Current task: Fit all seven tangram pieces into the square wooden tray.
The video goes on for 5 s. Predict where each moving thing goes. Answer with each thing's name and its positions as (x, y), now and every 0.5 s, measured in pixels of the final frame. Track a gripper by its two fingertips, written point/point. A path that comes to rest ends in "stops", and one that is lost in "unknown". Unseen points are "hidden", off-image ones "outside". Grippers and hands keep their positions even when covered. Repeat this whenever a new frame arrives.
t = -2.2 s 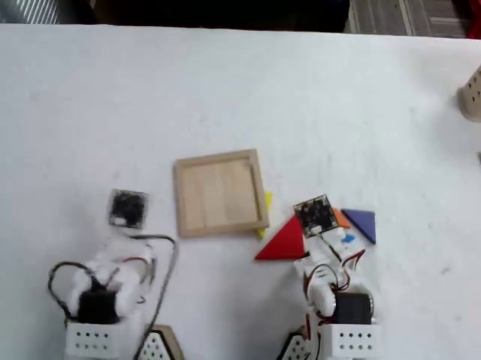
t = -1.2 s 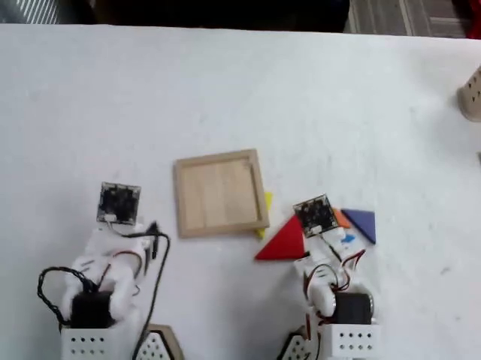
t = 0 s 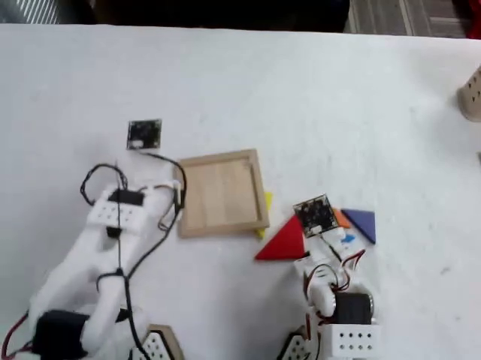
square wooden tray: (220, 193) (220, 193) (206, 198) (203, 207) (200, 215) (198, 222) stops
large yellow triangle: (253, 205) (253, 205) (253, 205) (256, 205) (259, 206) (262, 206) (262, 206) (262, 206) (262, 206) (264, 201) (266, 197)
left gripper: (149, 192)/(176, 191) (162, 191)/(189, 189) (156, 198)/(168, 197) (155, 201)/(166, 202) (153, 204)/(164, 206) (148, 207)/(161, 210) (129, 206)/(157, 209) (113, 216)/(143, 214) (121, 207)/(150, 205) stops
right gripper: (314, 255)/(325, 251) (314, 255)/(325, 251) (314, 255)/(325, 251) (314, 253)/(325, 249) (315, 251)/(326, 247) (311, 248)/(325, 243) (294, 240)/(318, 232) (266, 218)/(292, 214) (253, 216)/(279, 211) (254, 215)/(279, 209) (268, 207)/(293, 202)

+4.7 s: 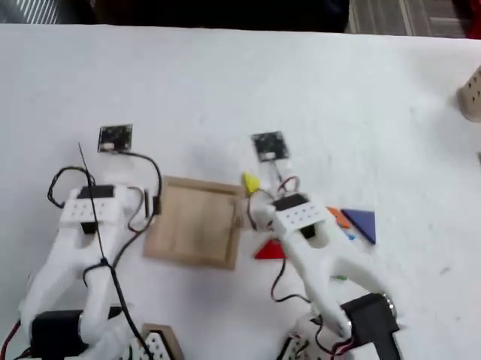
right gripper: (258, 214)/(283, 209) (275, 203)/(300, 198) (259, 206)/(283, 197) (252, 208)/(276, 196) (252, 207)/(275, 195) (251, 202)/(274, 191) (252, 202)/(275, 191) (253, 202)/(276, 191) (254, 204)/(276, 191) stops

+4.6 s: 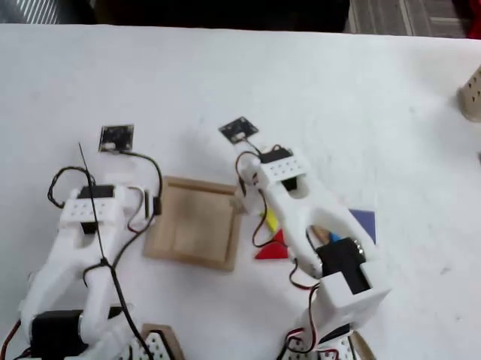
large yellow triangle: (268, 198) (269, 198) (269, 198) (269, 198) (269, 198) (271, 194) (254, 195) (223, 202) (192, 208) (188, 213) (189, 214)
left gripper: (123, 205)/(151, 202) (123, 205)/(151, 202) (123, 205)/(151, 202) (123, 205)/(151, 202) (123, 205)/(151, 202) (123, 205)/(151, 202) (116, 204)/(145, 201) (104, 203)/(134, 197) (93, 203)/(123, 194) (101, 201)/(130, 195) (127, 198)/(156, 197)
right gripper: (255, 207)/(277, 193) (257, 204)/(280, 191) (260, 200)/(283, 189) (260, 199)/(284, 188) (257, 200)/(280, 189) (260, 199)/(281, 189) (244, 202)/(264, 194) (213, 210)/(233, 203) (182, 217)/(203, 211) (197, 202)/(219, 196) (249, 194)/(272, 190)

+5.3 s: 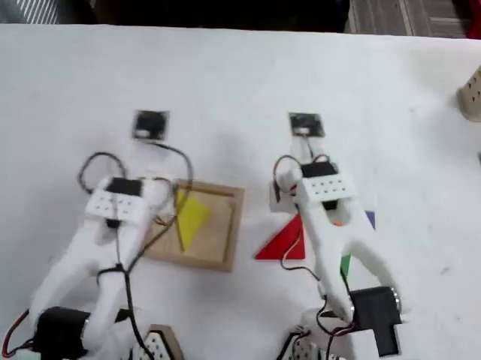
square wooden tray: (194, 224) (194, 224) (192, 220) (192, 220) (192, 220) (192, 220) (206, 212) (223, 203) (234, 200) stops
large yellow triangle: (189, 214) (189, 214) (171, 211) (169, 213) (169, 213) (169, 213) (183, 206) (201, 197) (212, 191) (212, 191) (208, 193)
left gripper: (144, 192)/(172, 194) (192, 217)/(218, 223) (174, 216)/(192, 218) (147, 211)/(169, 216) (113, 193)/(138, 192) (105, 190)/(130, 186) (103, 190)/(130, 186) (104, 191)/(132, 187) stops
right gripper: (279, 202)/(302, 202) (298, 195)/(324, 199) (298, 196)/(322, 200) (298, 196)/(322, 200) (280, 196)/(306, 199) (235, 207)/(260, 205) (240, 199)/(260, 198) (256, 188)/(273, 188) (264, 190)/(285, 188) (269, 202)/(291, 198) (268, 209)/(292, 204)

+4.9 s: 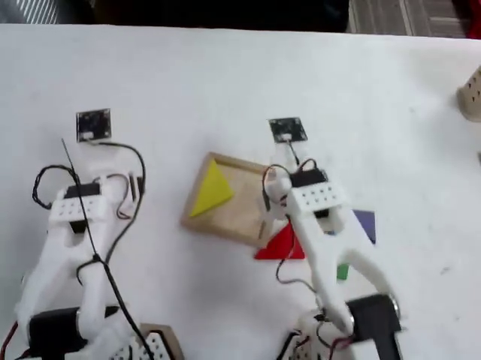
square wooden tray: (234, 200) (216, 207) (202, 213) stops
large yellow triangle: (212, 191) (193, 202) (178, 212) stops
large red triangle: (286, 243) (286, 243) (286, 243) (286, 243) (287, 240) (293, 223) (295, 213) (293, 210) (289, 210) stops
right gripper: (273, 211)/(297, 206) (251, 202)/(274, 195) (238, 198)/(260, 191) (262, 218)/(285, 211) (284, 235)/(309, 232) (286, 222)/(309, 216) (286, 208)/(310, 207) (282, 201)/(306, 206) (277, 199)/(301, 202) (272, 195)/(298, 198) (274, 198)/(300, 205)

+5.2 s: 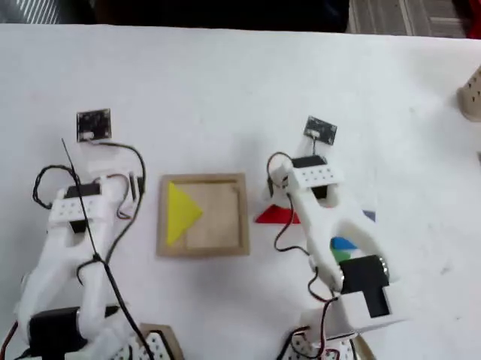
large red triangle: (287, 209) (290, 211) (286, 211) (284, 216) (283, 218) (283, 218) (283, 217) (283, 216) (283, 215) (277, 207) (232, 189)
right gripper: (276, 200)/(301, 209) (277, 201)/(301, 202) (269, 206)/(294, 199) (267, 203)/(292, 192) (272, 215)/(296, 203) (278, 228)/(301, 217) (277, 229)/(300, 219) (273, 228)/(296, 217) (270, 226)/(292, 216) (265, 215)/(286, 207) (222, 194)/(241, 193)

